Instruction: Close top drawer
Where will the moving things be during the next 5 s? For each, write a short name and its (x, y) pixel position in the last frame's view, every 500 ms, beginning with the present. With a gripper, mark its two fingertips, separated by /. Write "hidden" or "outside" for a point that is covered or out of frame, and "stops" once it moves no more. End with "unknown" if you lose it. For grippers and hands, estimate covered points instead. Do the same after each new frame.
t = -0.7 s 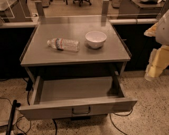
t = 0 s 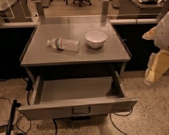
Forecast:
gripper with yellow fingers: (143, 37)/(147, 83) (134, 61)/(137, 95) (124, 84)/(126, 108) (122, 98)/(122, 104) (118, 100)/(119, 104) (112, 103)/(112, 107) (105, 107)/(106, 110) (101, 111)/(102, 114) (100, 114)/(100, 117) (100, 114)/(100, 117) (99, 111)/(99, 118)

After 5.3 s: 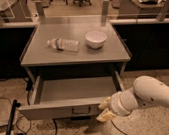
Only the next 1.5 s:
gray drawer with metal handle: (78, 95) (78, 85) (78, 80) (78, 79)
gripper with yellow fingers: (99, 107)/(97, 119) (99, 94)/(96, 118) (97, 89)/(95, 111) (96, 89)/(94, 104)

